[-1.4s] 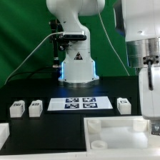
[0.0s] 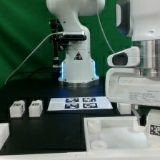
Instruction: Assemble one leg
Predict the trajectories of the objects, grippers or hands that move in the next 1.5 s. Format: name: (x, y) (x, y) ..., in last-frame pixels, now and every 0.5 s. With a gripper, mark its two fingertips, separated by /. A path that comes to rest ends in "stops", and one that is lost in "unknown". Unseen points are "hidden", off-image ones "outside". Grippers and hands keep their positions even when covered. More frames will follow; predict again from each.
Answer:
gripper: (143, 125)/outside (152, 125)/outside (158, 125)/(159, 131) (156, 125)/(156, 131)

